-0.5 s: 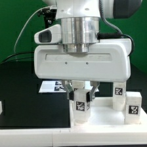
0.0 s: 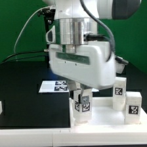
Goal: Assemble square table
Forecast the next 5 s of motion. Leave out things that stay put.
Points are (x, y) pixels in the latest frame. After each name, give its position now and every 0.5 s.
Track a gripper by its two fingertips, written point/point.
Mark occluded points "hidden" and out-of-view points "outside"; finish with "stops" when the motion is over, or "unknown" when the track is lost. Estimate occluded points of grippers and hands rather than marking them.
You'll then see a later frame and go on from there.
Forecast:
gripper: (74, 99)/(83, 102) (76, 99)/(77, 103) (72, 97)/(93, 103) (68, 99)/(98, 100) (74, 99)/(91, 101) (77, 99)/(85, 102) (79, 98)/(80, 103) (73, 97)/(92, 104) (69, 100)/(100, 102) (76, 101)/(89, 103) (76, 100)/(79, 104)

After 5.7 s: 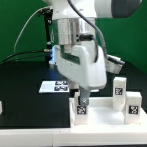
gripper: (74, 98)/(84, 104) (71, 99)/(93, 104) (74, 101)/(96, 103) (77, 100)/(84, 104) (83, 100)/(81, 104) (78, 99)/(88, 106) (72, 100)/(93, 105) (71, 103)/(91, 106) (77, 103)/(84, 106) (83, 102)/(80, 106) (81, 102)/(78, 106)

